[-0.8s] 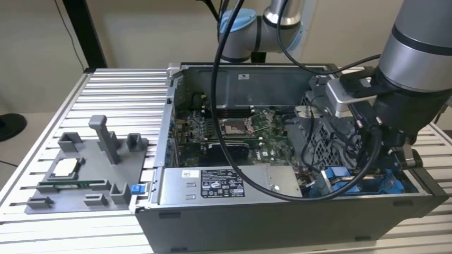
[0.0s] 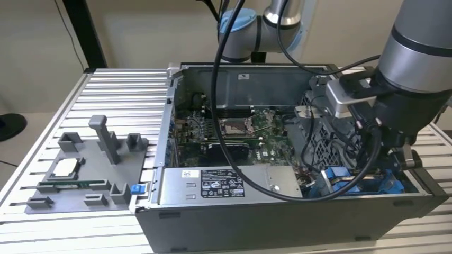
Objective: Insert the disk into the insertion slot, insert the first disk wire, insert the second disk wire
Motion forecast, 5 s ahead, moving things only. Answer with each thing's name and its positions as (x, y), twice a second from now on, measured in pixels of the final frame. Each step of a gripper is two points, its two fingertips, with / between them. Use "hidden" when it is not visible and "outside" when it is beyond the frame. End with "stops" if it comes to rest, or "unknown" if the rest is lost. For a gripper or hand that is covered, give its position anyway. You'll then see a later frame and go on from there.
gripper: (364, 161)/(364, 161) (364, 161)/(364, 161) (366, 161)/(366, 161) (366, 162)/(366, 162) (365, 163)/(365, 163) (365, 163)/(365, 163) (364, 164)/(364, 164) (363, 165)/(363, 165) (353, 141)/(379, 184) (357, 134)/(385, 178) (363, 126)/(392, 170)

